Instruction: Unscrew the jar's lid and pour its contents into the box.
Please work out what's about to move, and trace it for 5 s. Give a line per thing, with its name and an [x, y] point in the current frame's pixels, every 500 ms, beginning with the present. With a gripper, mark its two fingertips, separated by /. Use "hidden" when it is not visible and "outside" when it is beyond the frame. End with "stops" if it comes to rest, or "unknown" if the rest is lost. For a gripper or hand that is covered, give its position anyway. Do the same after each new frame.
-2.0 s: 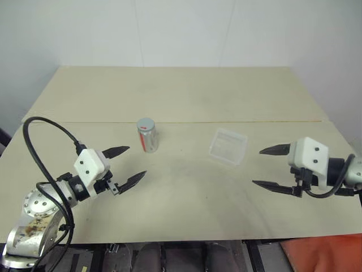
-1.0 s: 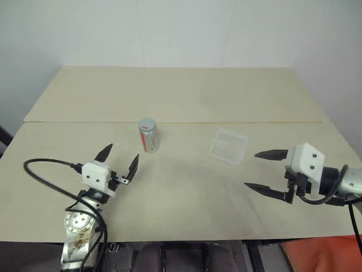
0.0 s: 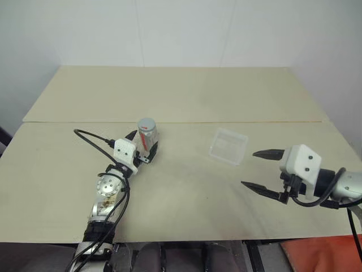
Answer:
silver jar with red stripe: [149, 137] [149, 137] [149, 137] [163, 135] [181, 142] [185, 143] [185, 142] [186, 143] [186, 143] [188, 146] [188, 146]
grey lid with red arrow: [147, 125] [147, 125] [148, 125] [161, 122] [181, 130] [187, 131] [186, 129] [187, 130] [188, 131] [189, 134] [189, 135]
left gripper: [137, 130]/[158, 141] [141, 130]/[160, 138] [144, 130]/[159, 134] [156, 128]/[173, 133] [176, 136]/[189, 145] [181, 136]/[195, 146] [181, 136]/[196, 144] [181, 137]/[195, 146] [181, 137]/[196, 147] [183, 139]/[198, 150] [183, 139]/[199, 150]
right gripper: [252, 154]/[241, 182] [252, 154]/[240, 181] [253, 153]/[240, 180] [238, 128]/[220, 152] [208, 122]/[187, 141] [195, 121]/[174, 136] [194, 121]/[173, 136] [193, 122]/[174, 134] [193, 123]/[175, 135] [189, 125]/[179, 142] [184, 126]/[184, 146]

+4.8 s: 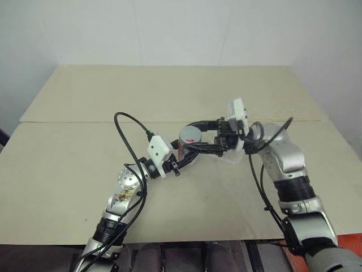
grey lid with red arrow: [190, 135] [188, 134] [194, 136] [192, 134] [192, 131] [192, 130] [191, 129] [193, 129] [194, 128] [193, 130] [195, 132]
left gripper: [183, 139]/[199, 151] [183, 139]/[199, 149] [188, 140]/[204, 150] [186, 138]/[202, 148] [185, 135]/[201, 145] [186, 134]/[201, 143] [185, 134]/[200, 143] [186, 134]/[201, 143] [187, 133]/[203, 144] [187, 135]/[204, 145] [189, 137]/[206, 146]
right gripper: [186, 126]/[183, 146] [180, 126]/[185, 146] [185, 117]/[190, 144] [201, 106]/[185, 125] [205, 110]/[179, 124] [201, 116]/[175, 129] [198, 118]/[176, 128] [196, 118]/[179, 130] [191, 118]/[184, 135] [185, 120]/[188, 140] [189, 111]/[192, 139]

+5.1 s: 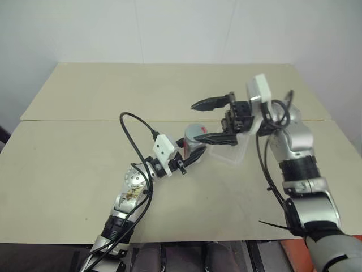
right gripper: [191, 108]/[193, 138] [197, 100]/[180, 127] [194, 103]/[171, 124] [199, 112]/[177, 130] [209, 118]/[187, 135] [212, 118]/[191, 138] [200, 112]/[179, 130] [201, 114]/[180, 132] [219, 116]/[197, 131] [213, 109]/[191, 130] [204, 113]/[183, 131]

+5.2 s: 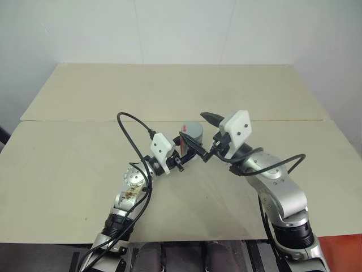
silver jar with red stripe: [191, 142] [191, 142] [190, 143] [191, 145] [191, 146] [191, 146] [191, 146] [192, 148] [191, 146] [191, 141] [196, 133]
grey lid with red arrow: [192, 130] [192, 130] [191, 131] [192, 134] [193, 134] [193, 134] [192, 134] [203, 124] [243, 138] [262, 180] [265, 183]
left gripper: [186, 135]/[201, 145] [186, 135]/[201, 145] [185, 136]/[201, 146] [186, 138]/[200, 148] [186, 138]/[200, 149] [186, 139]/[201, 149] [186, 139]/[201, 150] [187, 140]/[203, 150] [186, 140]/[202, 150] [186, 135]/[202, 145] [191, 126]/[206, 136]
right gripper: [200, 114]/[179, 132] [208, 121]/[187, 140] [215, 126]/[196, 147] [198, 118]/[179, 140] [195, 120]/[178, 139] [193, 123]/[180, 138] [192, 122]/[179, 137] [204, 113]/[190, 126] [246, 128]/[231, 138] [268, 169]/[251, 177] [278, 157]/[254, 168]

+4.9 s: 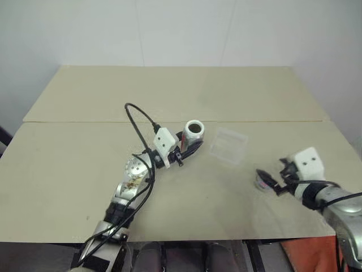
silver jar with red stripe: [192, 138] [212, 114] [226, 108] [226, 109] [225, 109] [224, 111] [232, 113] [235, 108] [209, 94] [166, 120] [165, 136]
left gripper: [187, 131]/[203, 141] [206, 108]/[218, 117] [227, 111]/[235, 100] [226, 109]/[235, 107] [222, 105]/[232, 111] [220, 107]/[231, 116] [232, 116]/[243, 112] [236, 113]/[247, 105] [203, 90]/[215, 99] [158, 117]/[176, 120] [157, 132]/[173, 135]
right gripper: [279, 159]/[256, 169] [271, 149]/[247, 163] [271, 157]/[246, 168] [271, 159]/[246, 170] [270, 160]/[245, 170] [270, 162]/[245, 171] [269, 169]/[244, 178] [270, 172]/[245, 181] [268, 166]/[243, 176] [252, 163]/[232, 174] [255, 163]/[234, 174]

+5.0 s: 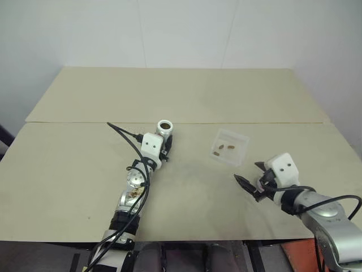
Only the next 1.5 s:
left gripper: [157, 132]/[173, 135] [150, 135]/[175, 143] [141, 158]/[159, 175] [104, 155]/[114, 179]
right gripper: [255, 163]/[234, 174] [256, 162]/[235, 173] [279, 160]/[258, 174] [312, 172]/[299, 200]

